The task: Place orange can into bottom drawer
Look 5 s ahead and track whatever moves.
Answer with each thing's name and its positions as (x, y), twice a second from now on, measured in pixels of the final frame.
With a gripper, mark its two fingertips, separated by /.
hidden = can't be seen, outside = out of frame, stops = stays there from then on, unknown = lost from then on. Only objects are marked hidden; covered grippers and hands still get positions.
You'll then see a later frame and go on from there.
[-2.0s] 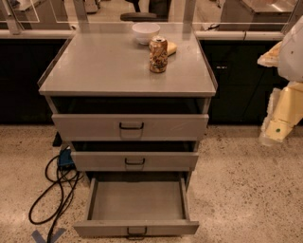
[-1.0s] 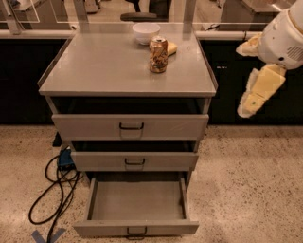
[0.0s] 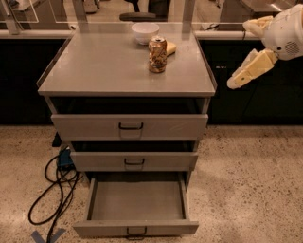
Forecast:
robot gripper with yellow fingers: (231, 84)/(244, 25) (230, 81)/(247, 21) (228, 86)/(243, 26) (225, 95)/(236, 34) (223, 104)/(229, 43) (216, 104)/(218, 45) (209, 104)/(206, 47) (186, 90)/(187, 39) (175, 81)/(182, 33) (175, 80)/(185, 33) (174, 75)/(192, 30)

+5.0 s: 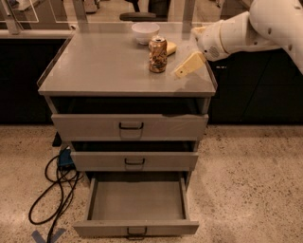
robot gripper with yellow fingers: (174, 75)/(192, 30) (169, 63)/(197, 26) (160, 60)/(189, 25) (148, 61)/(174, 27) (139, 63)/(160, 31) (137, 61)/(156, 33) (136, 60)/(154, 35) (138, 56)/(151, 37) (140, 52)/(147, 38) (142, 52)/(149, 39) (145, 54)/(152, 39)

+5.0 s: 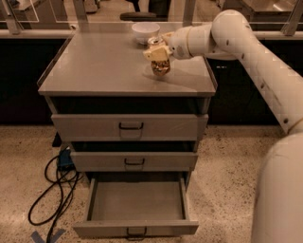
orange soda can: (159, 56) (164, 62) (167, 72) (163, 90) (165, 110) (163, 116) (157, 133) (149, 164) (136, 175) (123, 180) (109, 177)
robot gripper with yellow fingers: (145, 54)/(152, 39) (148, 61)/(157, 43) (151, 71)/(160, 53) (147, 89)/(157, 69) (148, 110)/(160, 89) (146, 116)/(158, 95) (139, 134)/(151, 112) (132, 167)/(144, 142) (119, 179)/(130, 153) (106, 185)/(117, 161) (93, 182)/(105, 160)

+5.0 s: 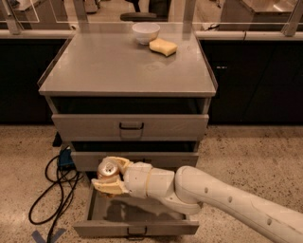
orange soda can: (109, 177) (120, 177) (147, 170) (151, 170) (146, 175) (140, 182) (139, 191) (139, 189) (140, 188) (142, 186) (146, 183)
robot gripper with yellow fingers: (93, 182)/(105, 160) (105, 180)/(117, 159) (132, 171)/(147, 153) (136, 170)/(151, 153) (132, 174)/(146, 158) (127, 180)/(141, 166) (126, 188)/(141, 177) (128, 187)/(143, 176) (130, 186)/(145, 175) (133, 185)/(147, 174) (137, 182)/(151, 173)

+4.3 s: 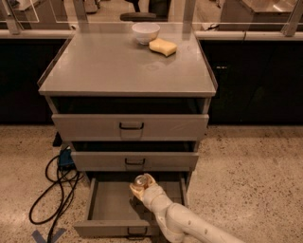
orange soda can: (141, 187) (144, 184) (148, 182) (151, 184) (151, 189) (148, 191) (148, 192) (147, 194) stops
robot gripper with yellow fingers: (131, 186)/(146, 175) (135, 183)/(150, 173) (139, 180)/(154, 171) (142, 183)/(156, 175) (143, 187)/(157, 180) (140, 190)/(155, 183) (139, 191)/(154, 185) stops

